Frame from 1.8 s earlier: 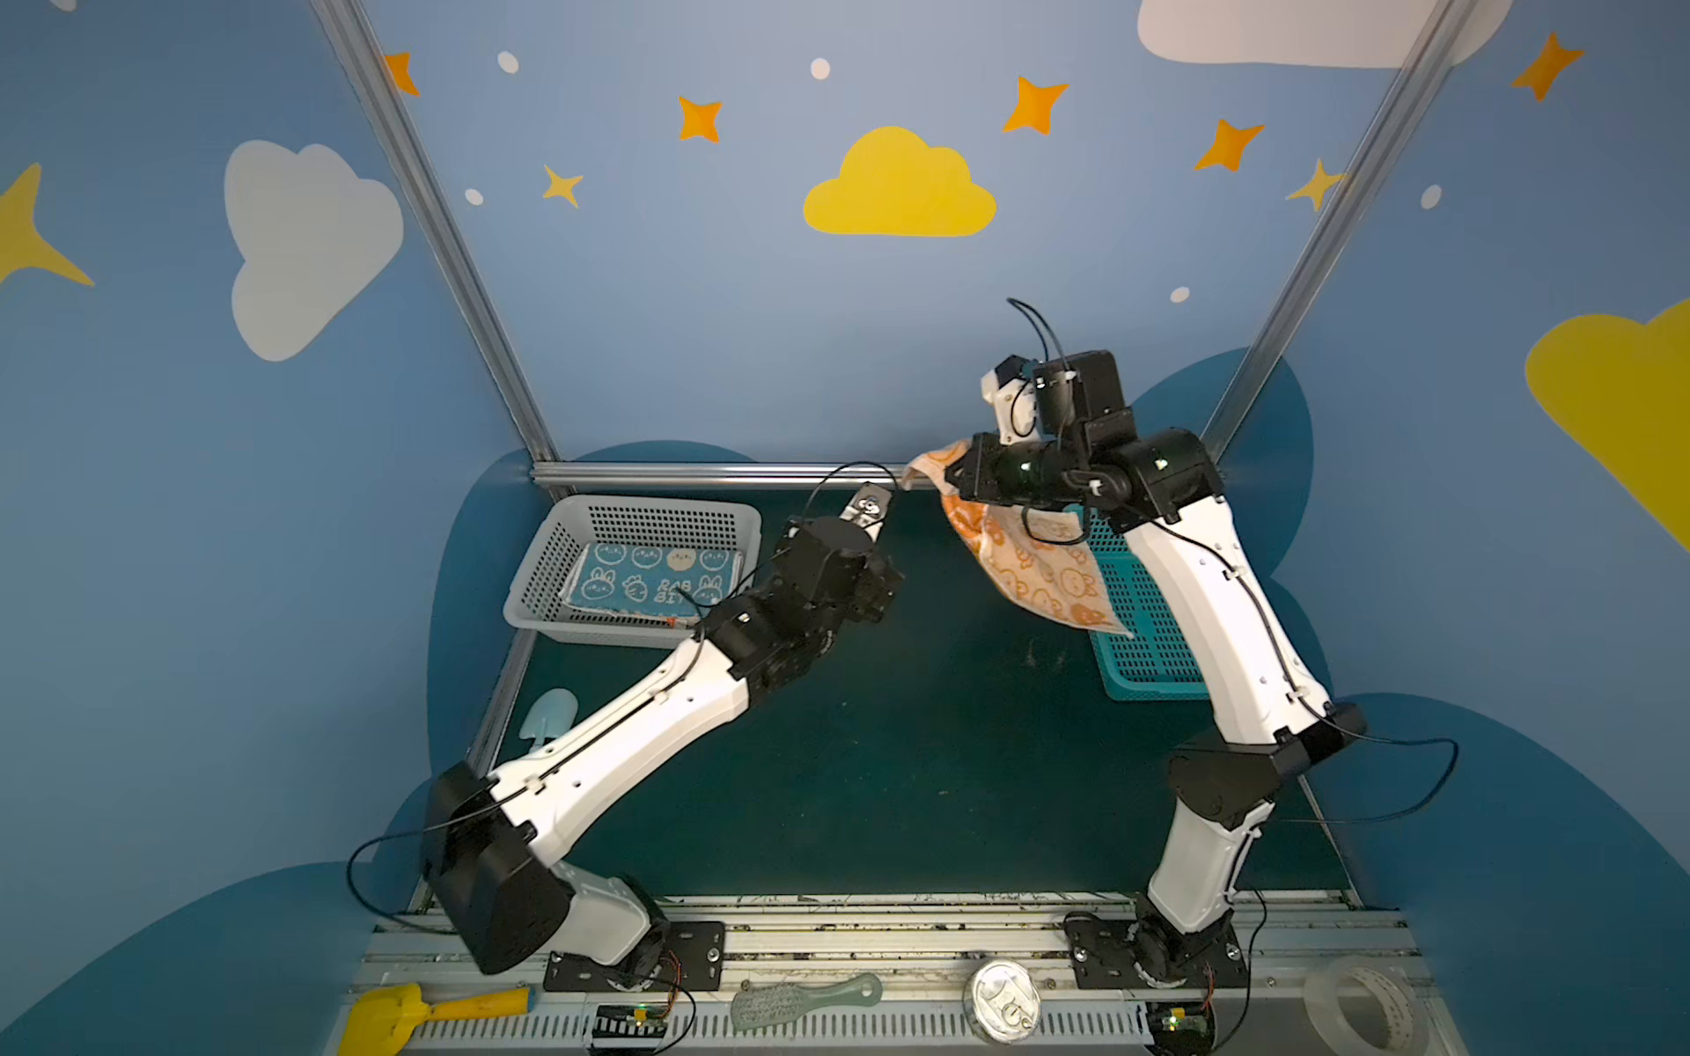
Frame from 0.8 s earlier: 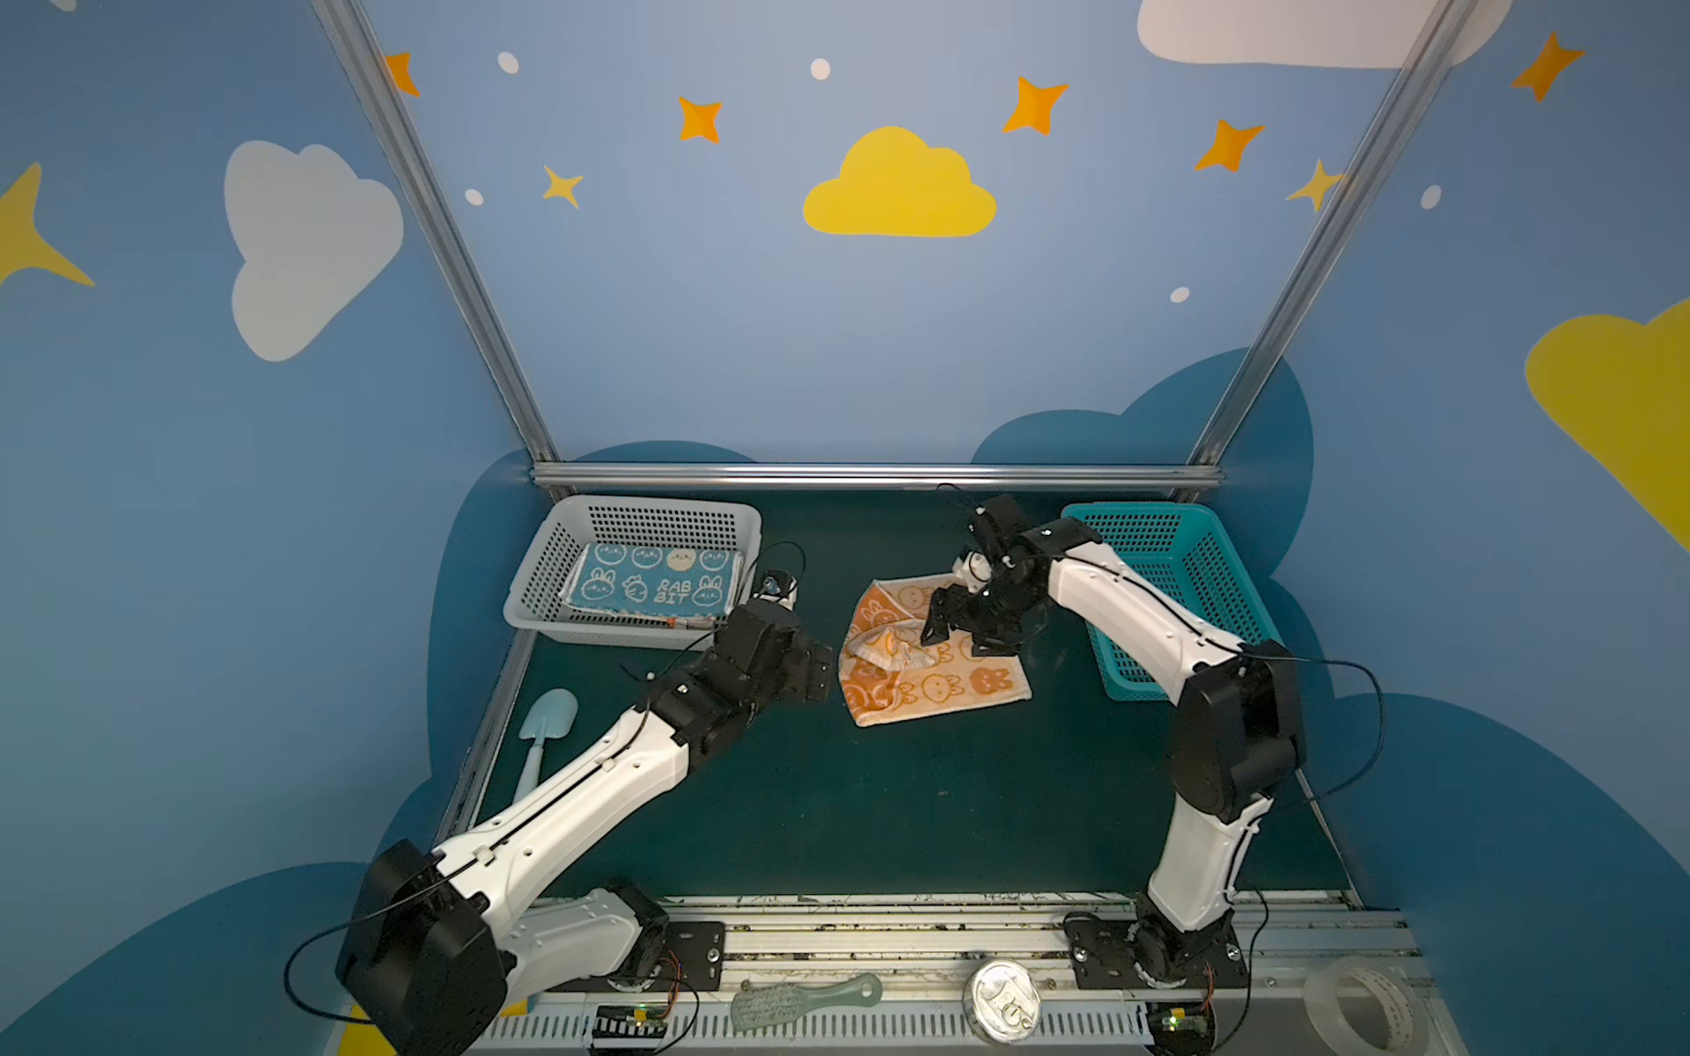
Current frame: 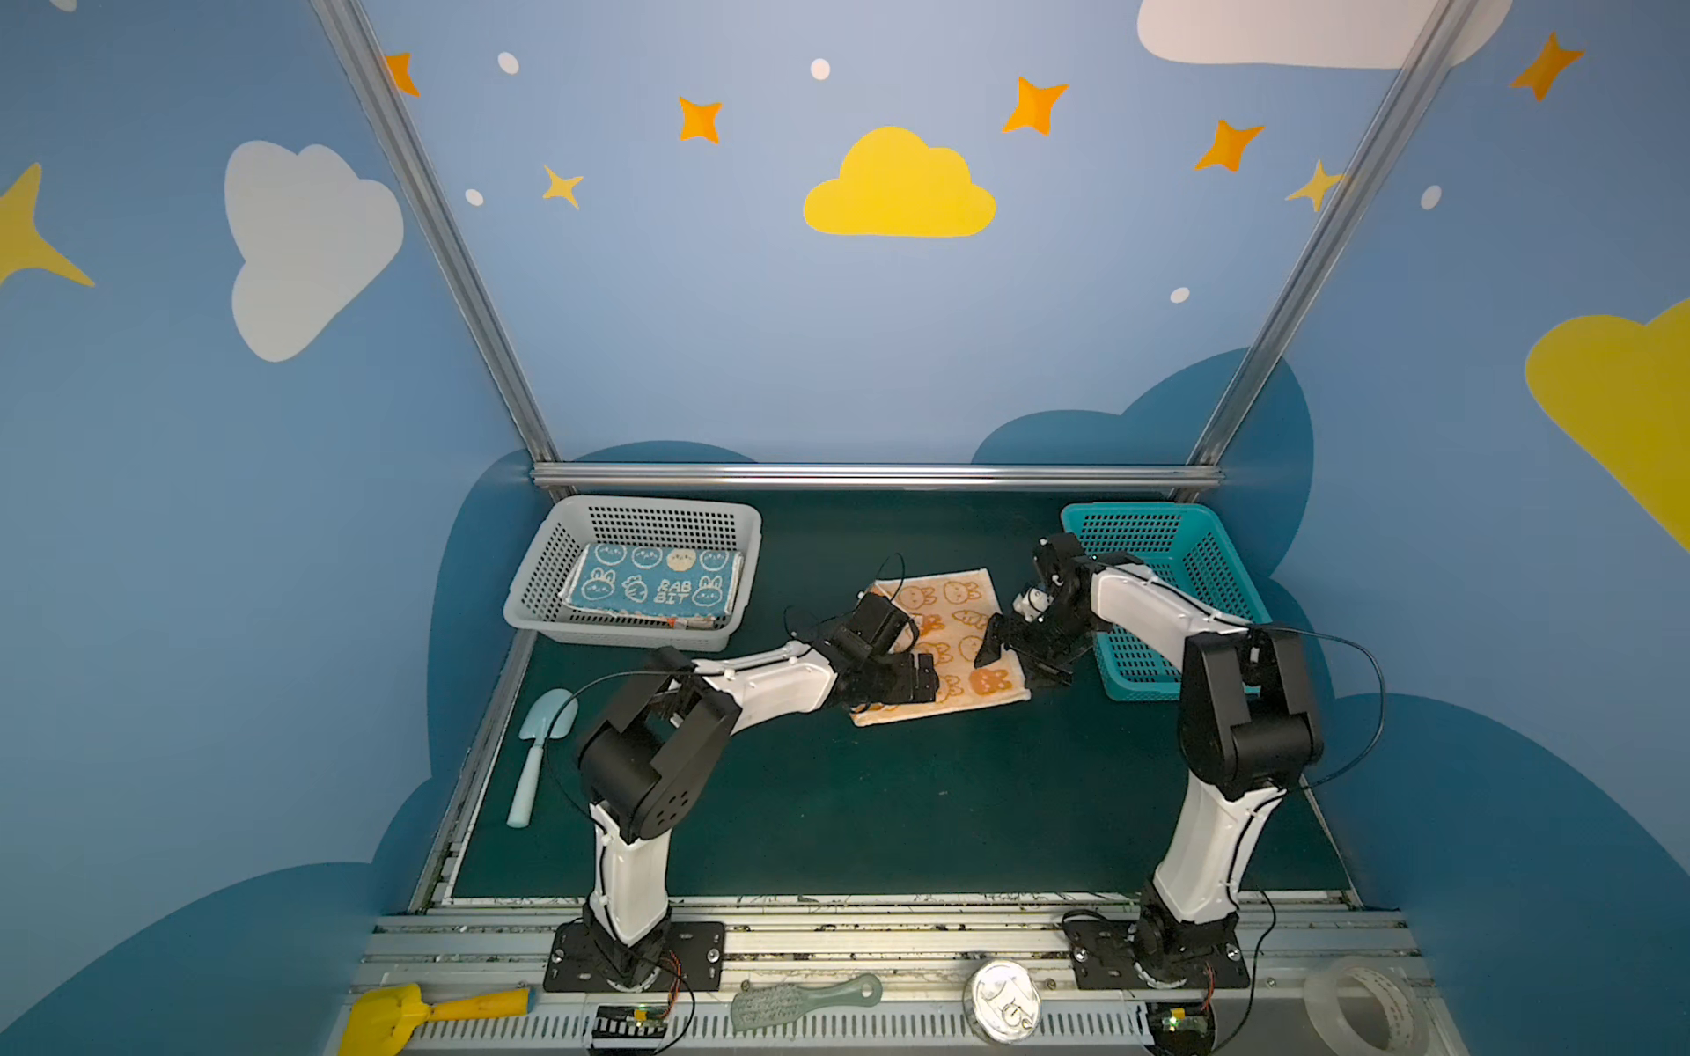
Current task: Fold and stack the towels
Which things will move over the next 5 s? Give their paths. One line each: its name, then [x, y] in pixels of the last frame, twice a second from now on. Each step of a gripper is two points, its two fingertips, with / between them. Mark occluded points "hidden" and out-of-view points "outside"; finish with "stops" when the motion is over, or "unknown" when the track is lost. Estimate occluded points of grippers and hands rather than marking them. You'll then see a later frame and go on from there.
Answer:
orange bunny-print towel: [937, 647] [922, 636] [914, 639] [908, 641] [907, 638] [899, 636] [873, 634] stops
robot's left gripper: [878, 684]/[934, 680] [853, 651]/[907, 648] [835, 585]/[888, 585] [861, 612]/[917, 614] [840, 630]/[894, 628] [823, 604]/[876, 605] [818, 577]/[869, 584] [815, 569]/[873, 576] [792, 648]/[852, 647] [789, 671]/[848, 666] [779, 699]/[838, 694]
robot's right gripper: [977, 665]/[1022, 685] [948, 680]/[992, 698] [884, 702]/[927, 722] [971, 600]/[1009, 627] [962, 621]/[999, 648] [941, 639]/[977, 665] [898, 666]/[938, 690] [960, 658]/[1001, 679] [961, 678]/[987, 690] [961, 678]/[969, 682] [955, 682]/[955, 682]

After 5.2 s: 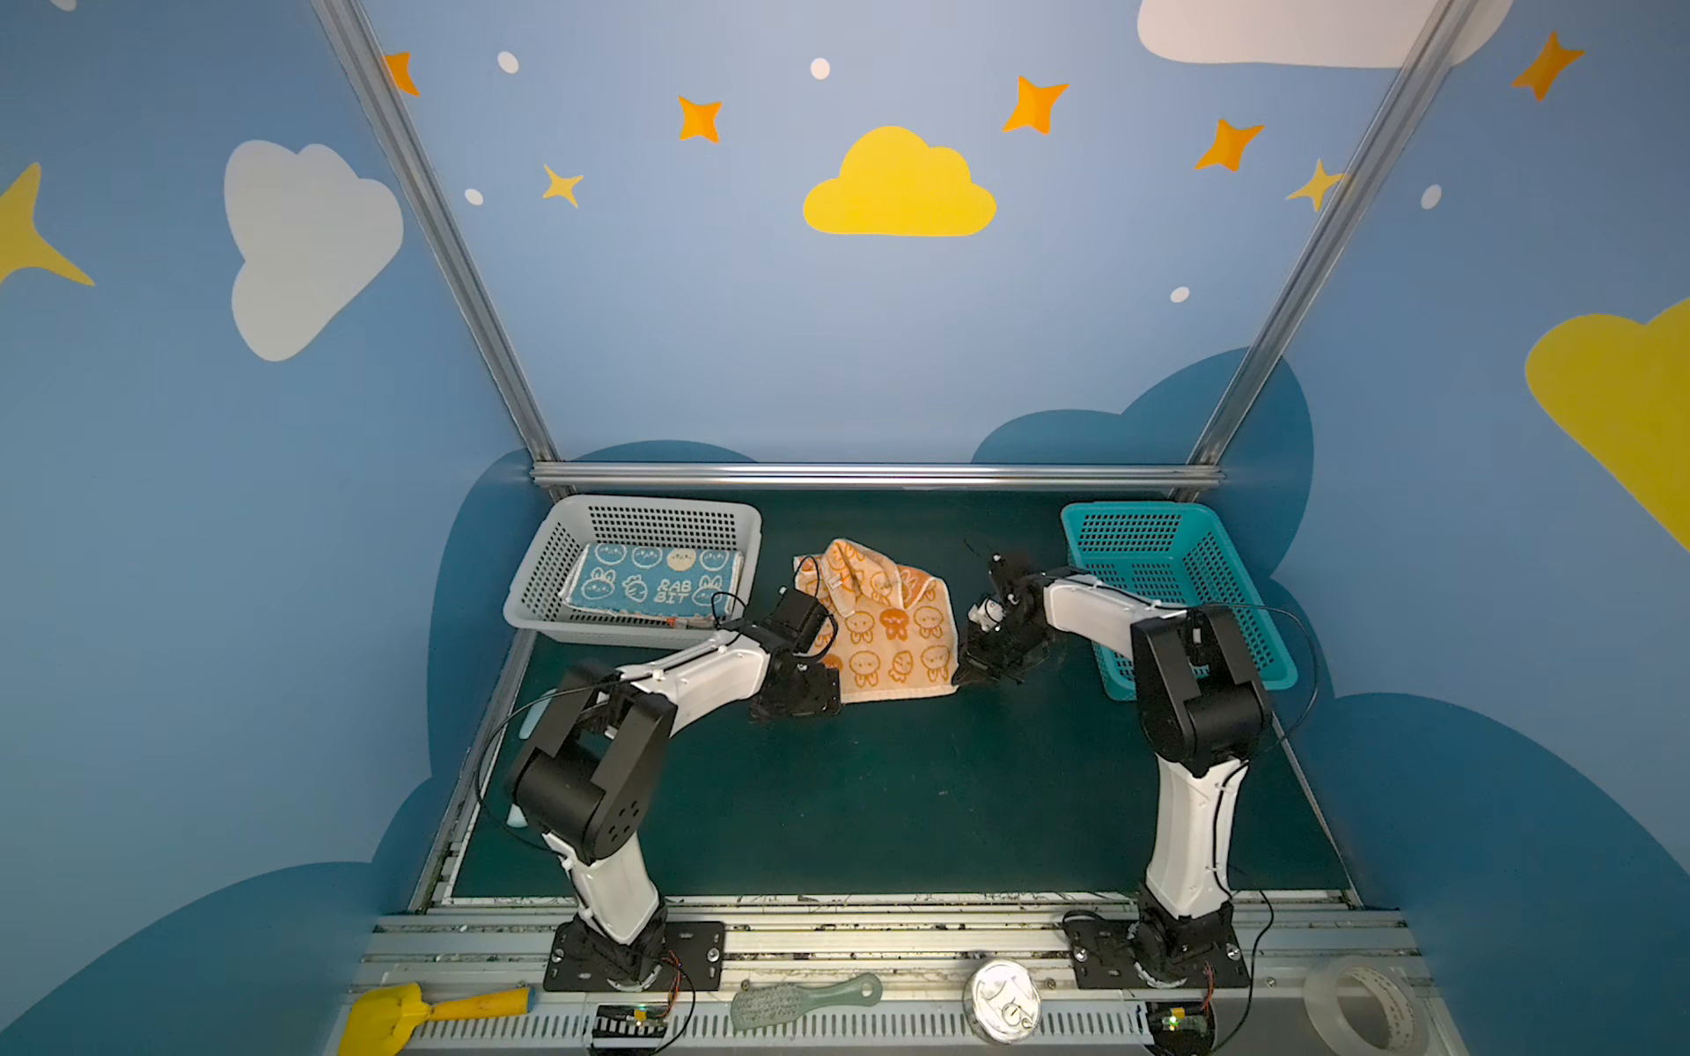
orange bunny-print towel: [879, 626] [879, 626] [879, 626] [875, 609] [869, 523] [924, 510] [919, 591] [896, 626] [898, 639] [895, 663] [892, 665]
robot's left gripper: [781, 709]/[832, 704] [798, 699]/[827, 694] [812, 696]/[817, 695] [809, 663]/[809, 663] [785, 431]/[785, 431] [787, 404]/[788, 404] [777, 438]/[777, 438] [807, 470]/[808, 470] [813, 533]/[813, 533] [813, 614]/[813, 613] [808, 673]/[808, 673]
robot's right gripper: [954, 683]/[954, 683] [954, 688]/[954, 688] [953, 691]/[953, 691] [948, 628]/[948, 628] [974, 486]/[974, 487] [1032, 427]/[1033, 427] [1082, 461]/[1082, 461] [996, 487]/[996, 487] [977, 543]/[977, 543] [984, 632]/[984, 632] [968, 701]/[968, 701]

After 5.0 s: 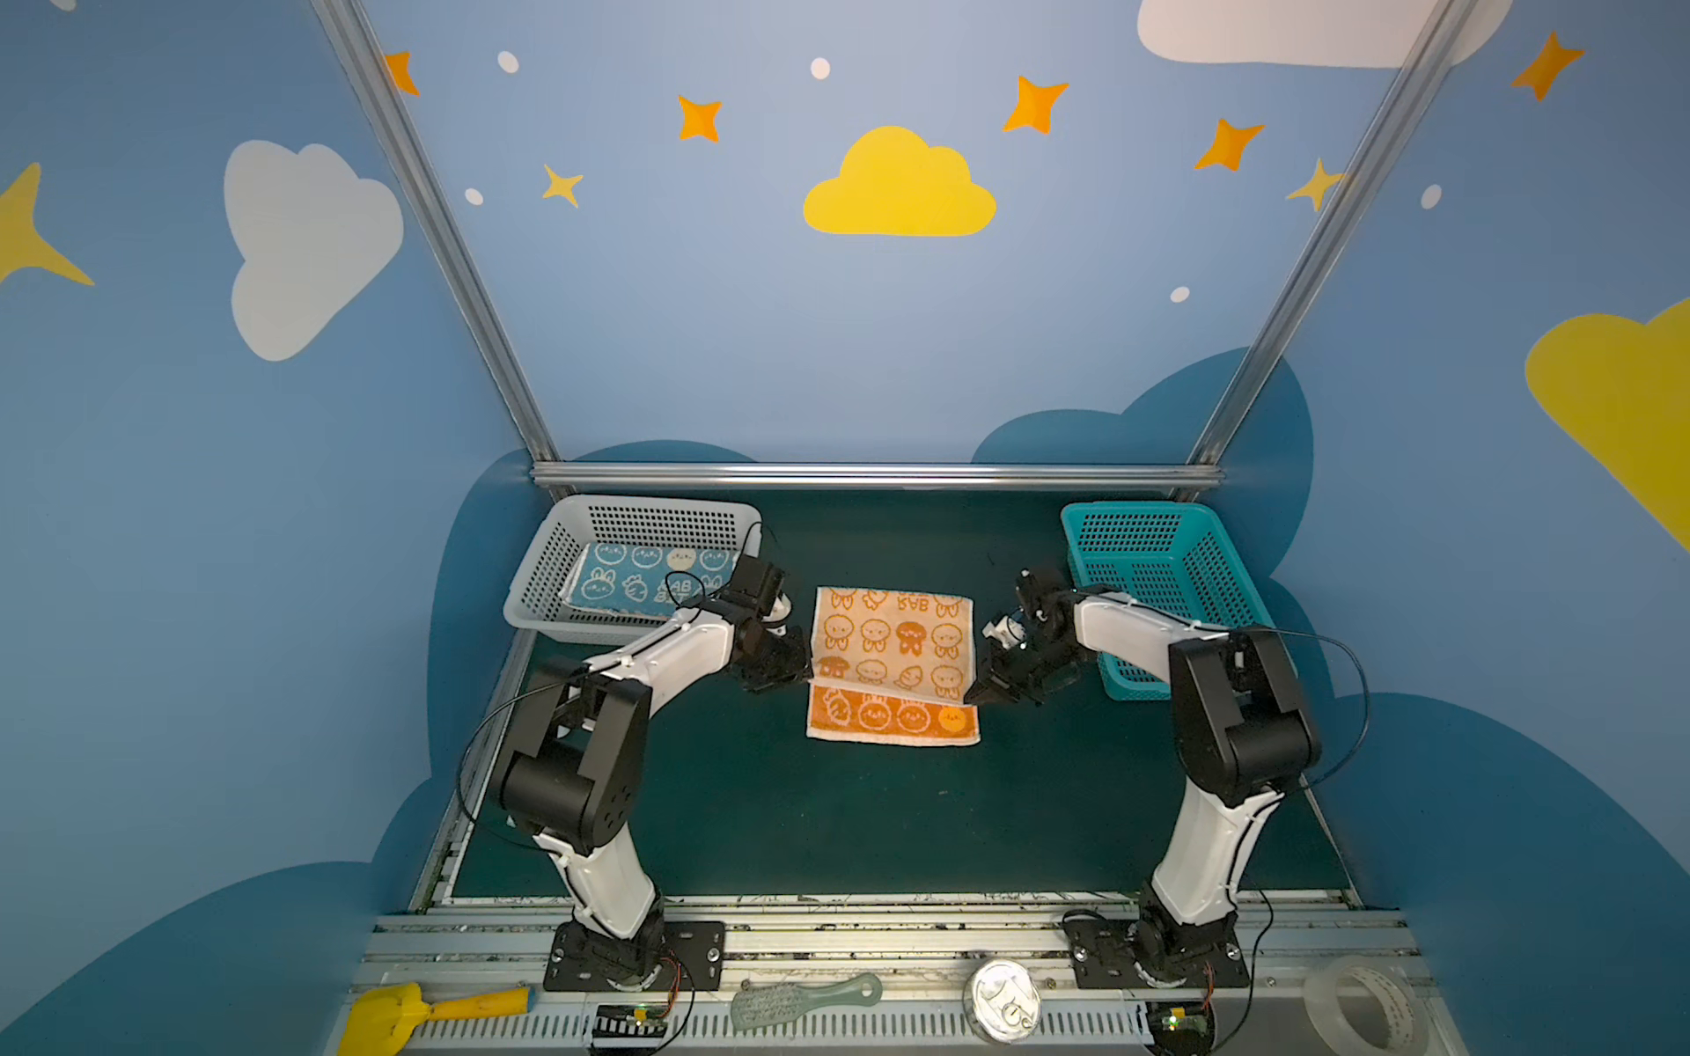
robot's left gripper: [808, 673]/[808, 673] [814, 670]/[814, 670] [815, 629]/[816, 629] [819, 691]/[819, 691] [823, 693]/[823, 693] [822, 652]/[822, 652] [820, 675]/[820, 675] [826, 697]/[826, 697] [823, 678]/[823, 678] [821, 673]/[821, 673] [822, 695]/[823, 695]
robot's right gripper: [968, 701]/[968, 701] [964, 682]/[965, 682] [975, 648]/[975, 648] [980, 699]/[980, 699] [976, 705]/[976, 705] [978, 673]/[978, 673] [983, 690]/[984, 690] [981, 712]/[981, 712] [977, 696]/[977, 696] [983, 689]/[983, 689] [979, 711]/[979, 711]

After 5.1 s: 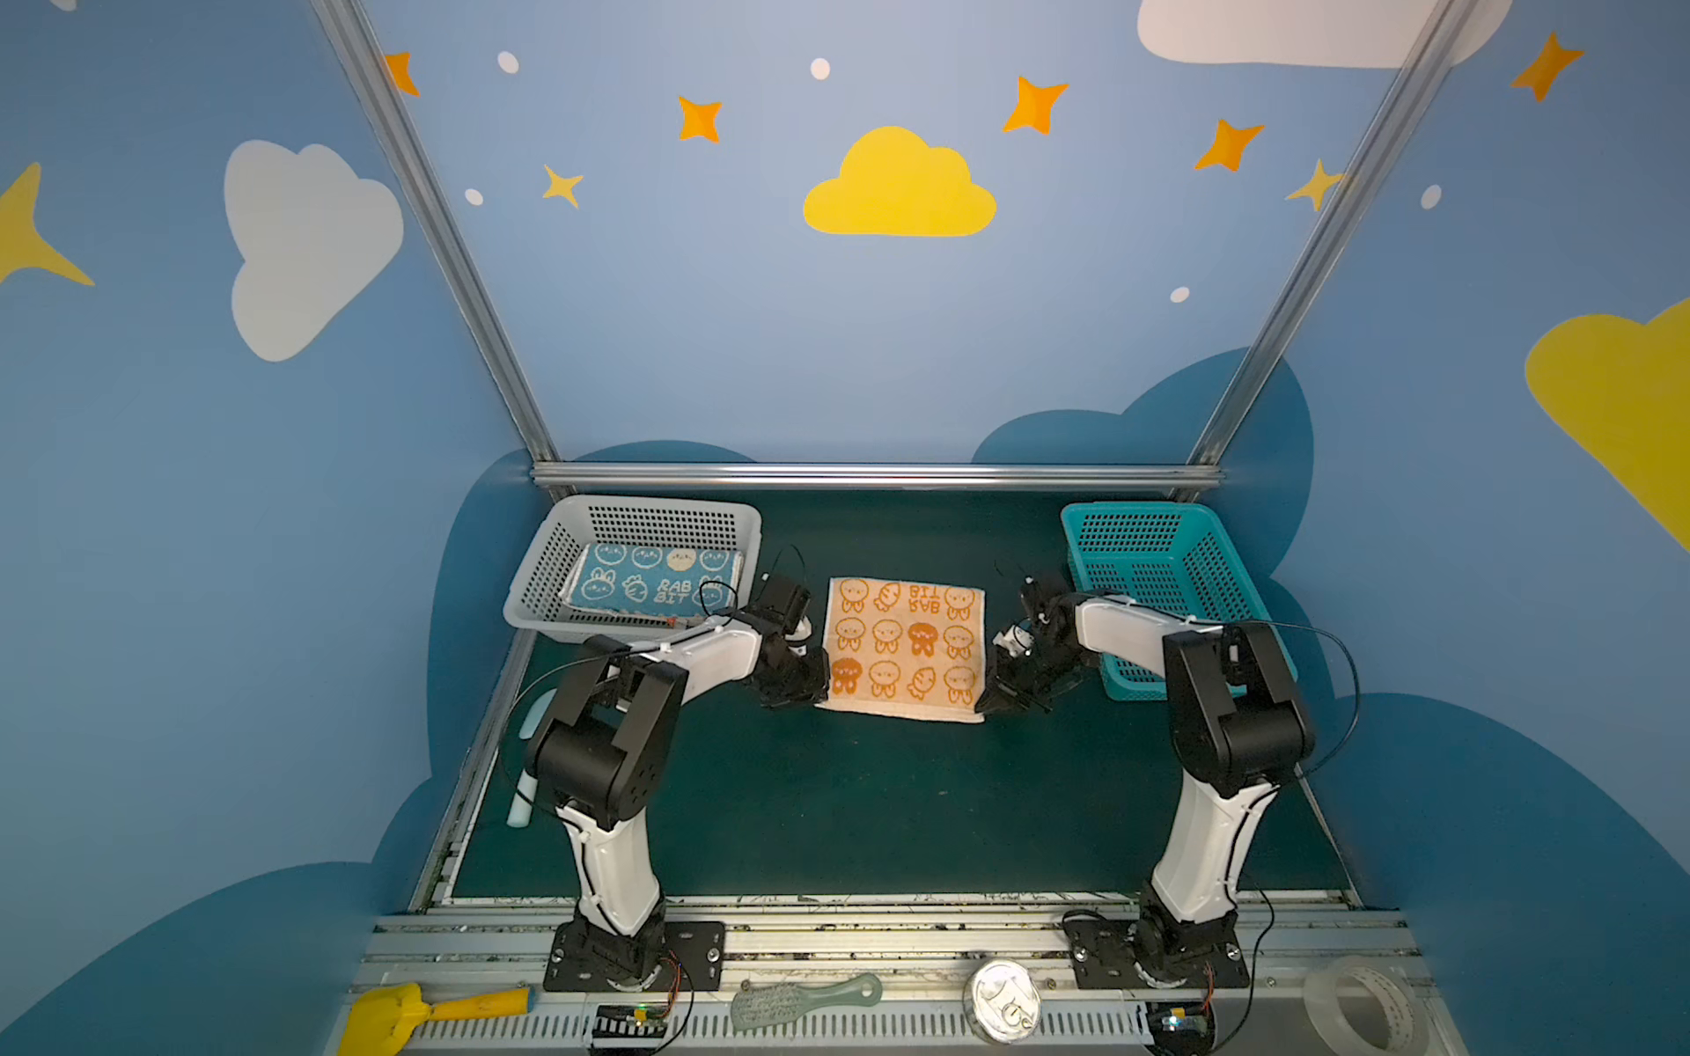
robot's left gripper: [822, 695]/[823, 695] [810, 695]/[838, 687] [806, 651]/[860, 635] [831, 674]/[878, 649] [839, 703]/[888, 681] [832, 641]/[890, 631] [826, 574]/[873, 554] [838, 593]/[883, 570] [826, 601]/[871, 579] [824, 593]/[872, 578] [813, 567]/[868, 577]
robot's right gripper: [977, 710]/[979, 711] [973, 707]/[989, 715] [955, 675]/[992, 696] [923, 688]/[957, 714] [929, 692]/[961, 718] [950, 649]/[987, 673] [930, 566]/[961, 594] [916, 566]/[942, 597] [926, 573]/[952, 604] [969, 567]/[999, 597] [968, 578]/[1001, 587]

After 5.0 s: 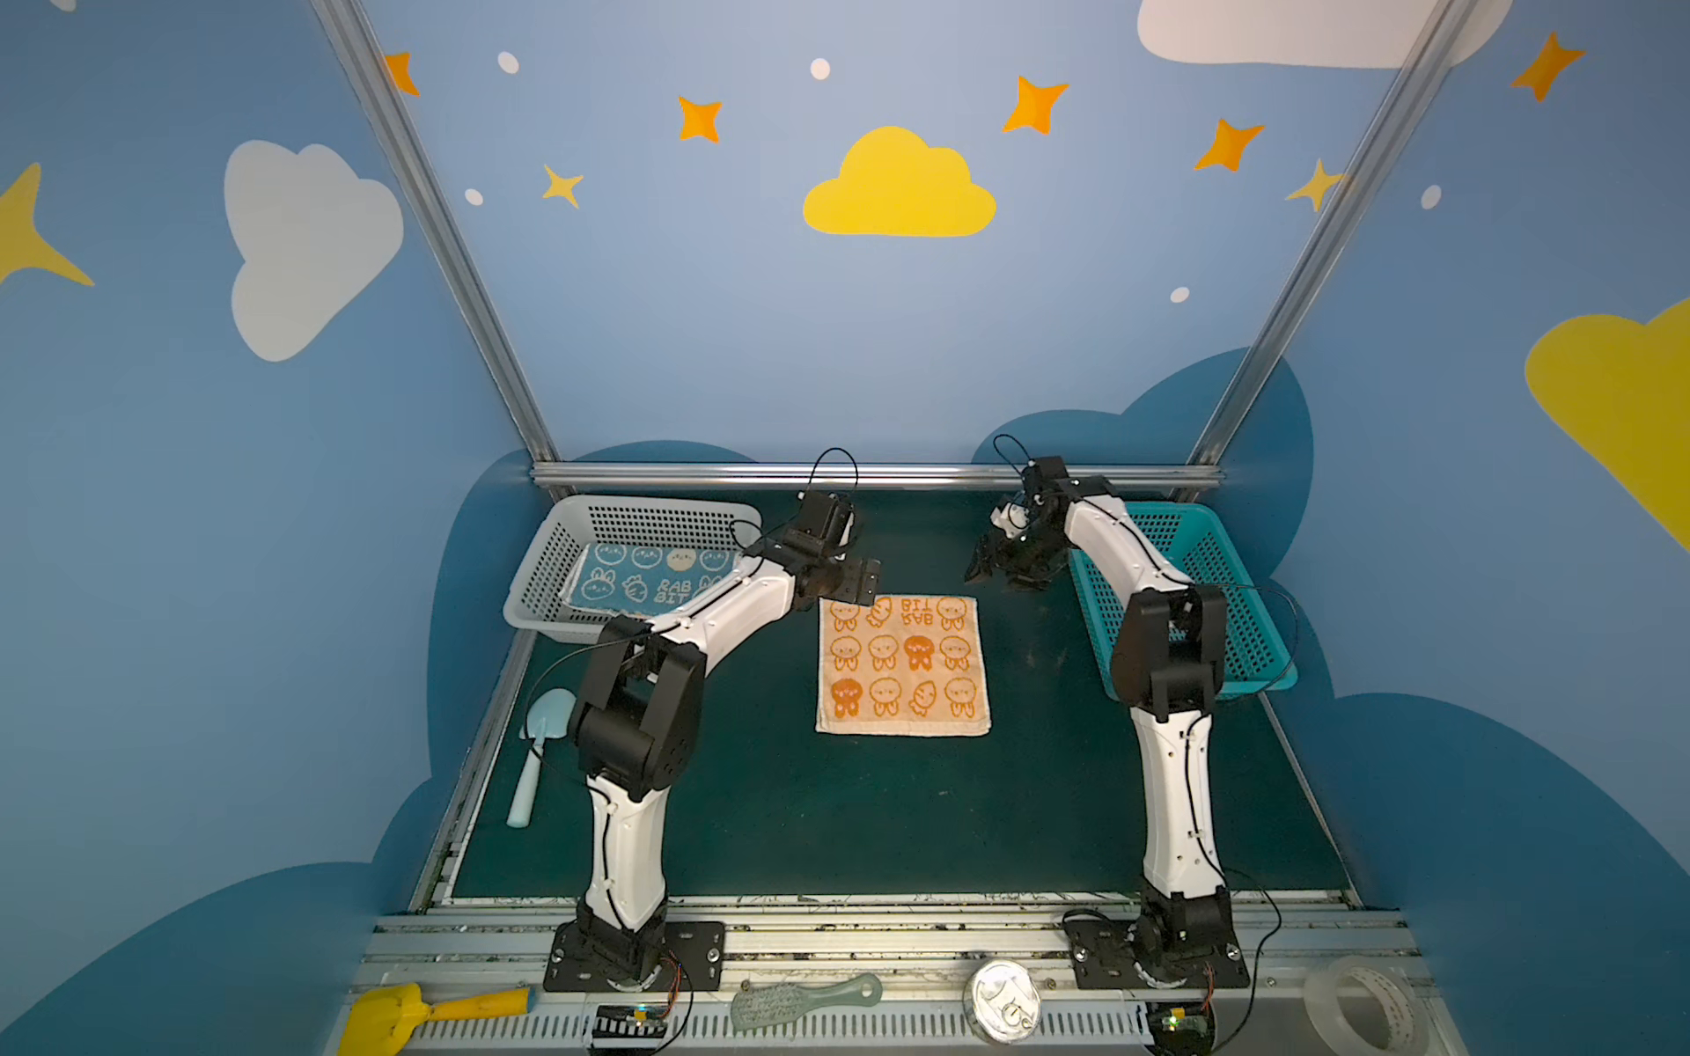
robot's left gripper: [813, 567]/[868, 577] [803, 574]/[859, 584] [801, 582]/[858, 593] [801, 586]/[853, 590] [815, 595]/[849, 595] [821, 596]/[847, 595] [824, 595]/[836, 595] [829, 591]/[829, 591] [823, 581]/[823, 581] [816, 586]/[816, 586] [819, 645]/[820, 645]
robot's right gripper: [968, 578]/[1001, 587] [967, 598]/[990, 603] [961, 598]/[973, 601] [965, 602]/[966, 602] [967, 601]/[967, 601] [968, 601]/[968, 601] [968, 601]/[968, 601] [971, 598]/[971, 598] [973, 578]/[973, 578] [983, 598]/[983, 598] [989, 648]/[989, 648]

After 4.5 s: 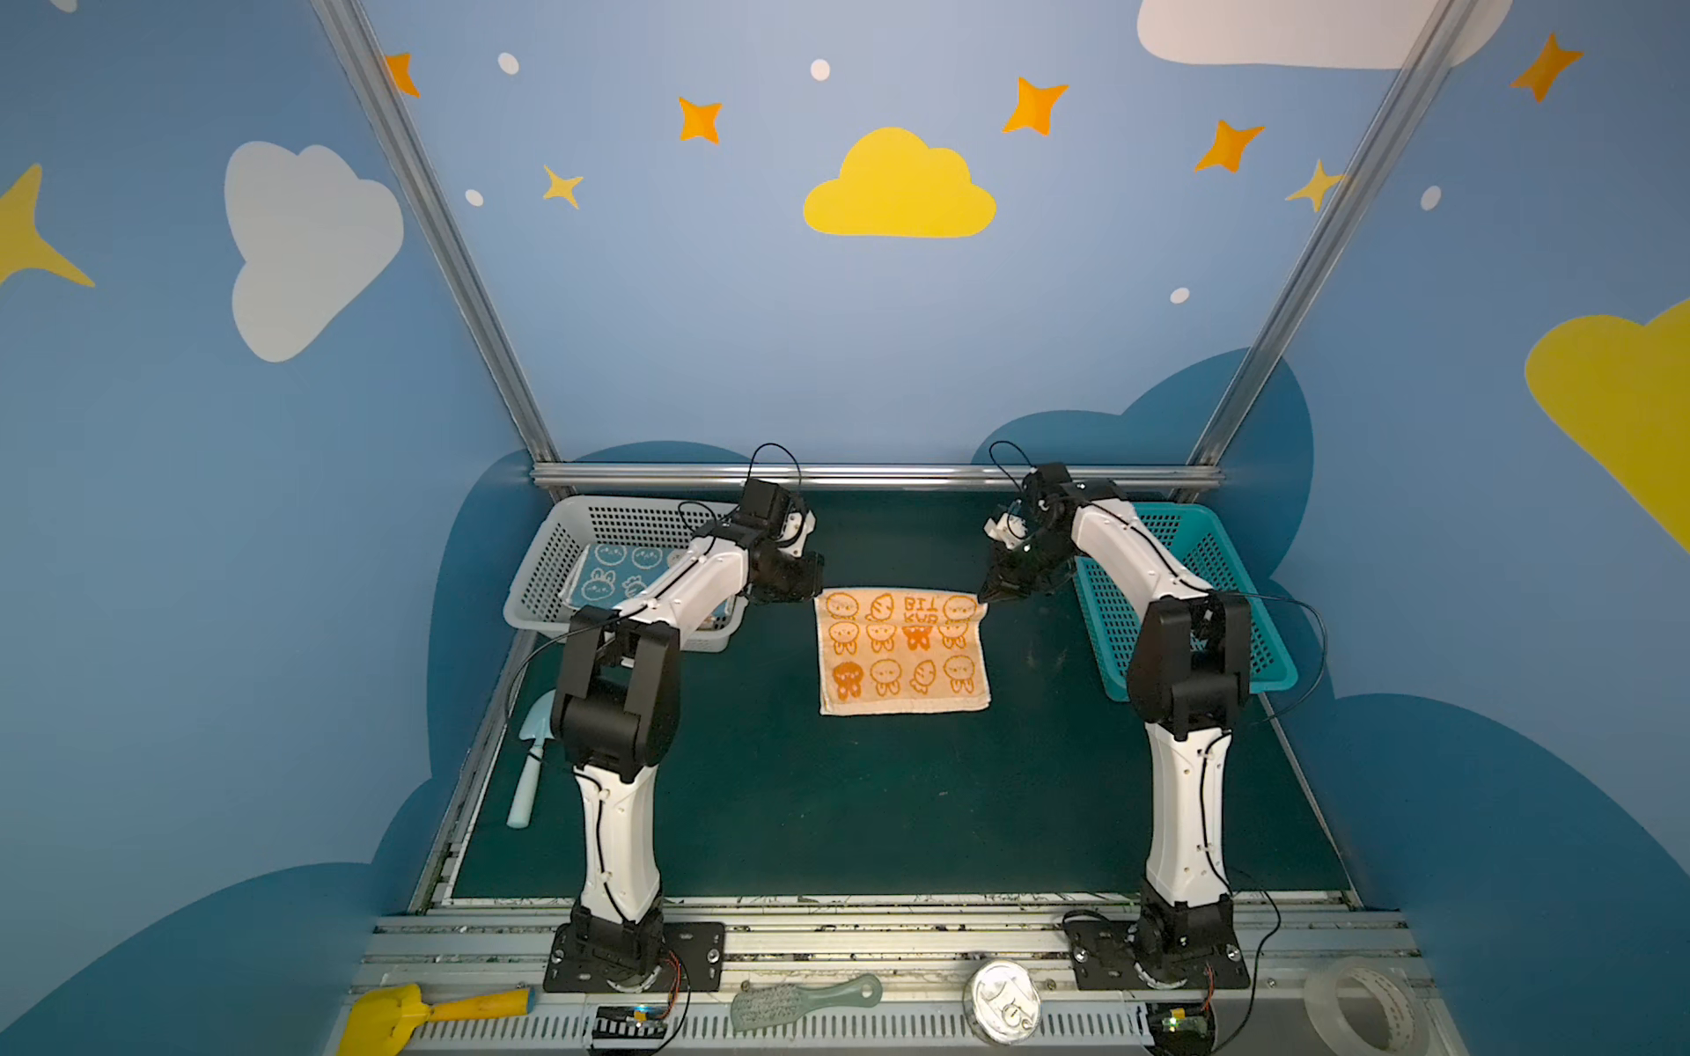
robot's left gripper: [816, 586]/[816, 586] [819, 645]/[820, 645] [819, 657]/[819, 657] [820, 664]/[820, 664] [823, 676]/[823, 676] [826, 683]/[826, 683] [819, 688]/[837, 686] [812, 689]/[859, 687] [826, 654]/[880, 649] [834, 652]/[883, 634] [844, 680]/[892, 661]
robot's right gripper: [983, 598]/[983, 598] [989, 648]/[989, 648] [989, 663]/[989, 663] [990, 662]/[990, 663] [993, 671]/[993, 671] [992, 677]/[992, 677] [988, 676]/[998, 679] [973, 663]/[1009, 675] [958, 635]/[999, 656] [946, 600]/[979, 630] [935, 658]/[968, 691]

